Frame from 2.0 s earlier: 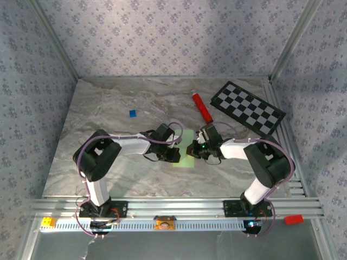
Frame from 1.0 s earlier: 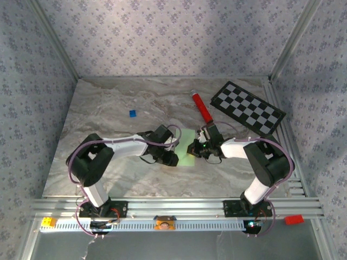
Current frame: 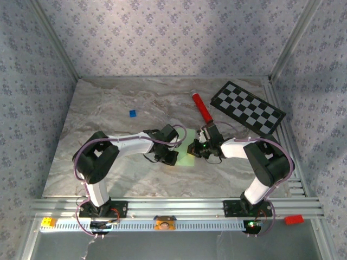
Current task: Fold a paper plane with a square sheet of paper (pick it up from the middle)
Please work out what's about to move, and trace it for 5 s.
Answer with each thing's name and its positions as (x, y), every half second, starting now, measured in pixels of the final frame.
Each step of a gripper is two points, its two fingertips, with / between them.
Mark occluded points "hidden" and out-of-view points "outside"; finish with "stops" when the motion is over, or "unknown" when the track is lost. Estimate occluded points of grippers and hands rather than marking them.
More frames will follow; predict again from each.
light green paper sheet: (185, 147) (185, 147) (185, 147) (185, 147) (186, 148) (186, 148) (185, 148) (185, 149) (185, 149) (185, 149) (194, 144)
robot's left gripper: (173, 163)/(174, 164) (173, 161)/(175, 162) (182, 147)/(184, 147) (178, 151)/(179, 152) (179, 153)/(179, 153) (179, 154)/(180, 154) (179, 154)/(180, 154) (179, 154)/(179, 154) (179, 154)/(179, 154) (178, 153)/(180, 153) (165, 139)/(171, 140)
robot's right gripper: (188, 152)/(188, 152) (188, 151)/(188, 151) (192, 147)/(194, 148) (191, 158)/(195, 161) (192, 162)/(197, 165) (187, 156)/(193, 159) (188, 148)/(193, 152) (189, 147)/(193, 150) (190, 147)/(192, 148) (191, 147)/(191, 148) (197, 140)/(197, 140)

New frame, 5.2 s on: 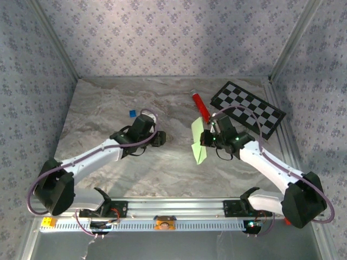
light green paper sheet: (199, 141) (194, 146) (188, 150) (185, 151) (183, 152) (182, 153) (180, 149) (179, 148) (179, 146) stops
robot's left gripper: (156, 136)/(164, 136) (141, 136)/(153, 134) (121, 135)/(134, 130) (124, 139)/(136, 135) (143, 141)/(153, 138) (151, 145)/(160, 143) (160, 145)/(166, 143) (166, 148)/(170, 146) stops
robot's right gripper: (202, 138)/(202, 138) (215, 140)/(215, 140) (183, 148)/(185, 148) (179, 144)/(183, 144) (192, 159)/(192, 159) (192, 163)/(192, 164) (189, 160)/(189, 160) (188, 158)/(188, 158) stops

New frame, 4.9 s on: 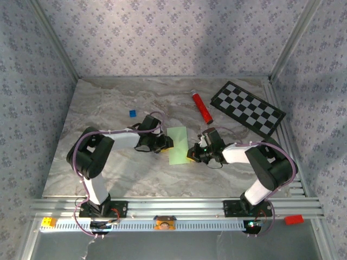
robot's left gripper: (168, 149)/(173, 147) (168, 149)/(173, 147) (169, 148)/(173, 146) (171, 147)/(171, 147) (170, 146)/(170, 146) (170, 146)/(170, 146) (169, 147)/(169, 147) (169, 147)/(169, 147) (160, 144)/(166, 140) (154, 140)/(160, 136) (160, 132)/(164, 129)
robot's right gripper: (187, 156)/(187, 156) (187, 156)/(187, 156) (187, 156)/(187, 156) (186, 155)/(187, 156) (180, 151)/(187, 150) (169, 167)/(175, 159) (172, 162)/(175, 157) (173, 159)/(174, 158) (174, 158)/(174, 158) (174, 156)/(174, 156) (169, 159)/(169, 159)

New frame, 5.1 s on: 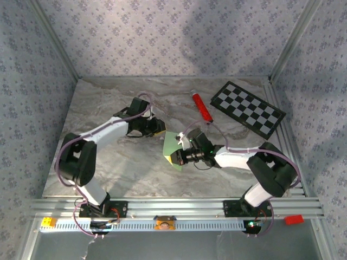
robot's left gripper: (162, 132)/(165, 130) (175, 134)/(177, 133) (175, 142)/(177, 141) stops
robot's right gripper: (170, 159)/(170, 159) (170, 161)/(171, 161) (171, 161)/(171, 161) (177, 158)/(177, 158) (181, 159)/(181, 159) (179, 155)/(179, 155) stops

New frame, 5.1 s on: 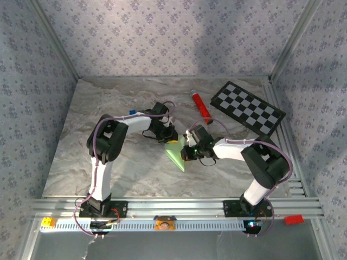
robot's left gripper: (176, 142)/(177, 142) (174, 138)/(178, 137) (168, 142)/(168, 142) (175, 152)/(175, 152) (176, 154)/(176, 154) (177, 153)/(177, 153) (174, 157)/(174, 157) stops
robot's right gripper: (182, 156)/(182, 156) (182, 156)/(182, 156) (182, 156)/(182, 156) (182, 156)/(182, 156) (182, 156)/(182, 156) (182, 156)/(182, 156) (181, 156)/(181, 156) (180, 155)/(183, 155) (180, 156)/(181, 156) (173, 162)/(173, 162) (174, 165)/(175, 165)

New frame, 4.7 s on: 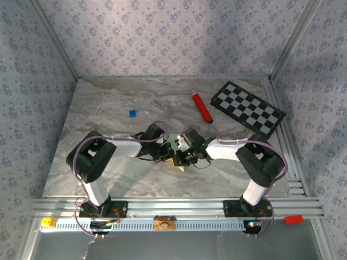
robot's left gripper: (174, 158)/(174, 158) (174, 158)/(174, 158) (174, 158)/(174, 158) (175, 158)/(175, 158) (175, 158)/(175, 158) (175, 157)/(175, 157) (175, 155)/(175, 155) (173, 157)/(173, 157) (167, 152)/(167, 152) (162, 149)/(162, 149) (164, 148)/(164, 148)
robot's right gripper: (174, 164)/(174, 164) (175, 166)/(176, 166) (179, 169)/(180, 169) (186, 172)/(186, 172) (178, 161)/(179, 161) (180, 165)/(180, 165) stops

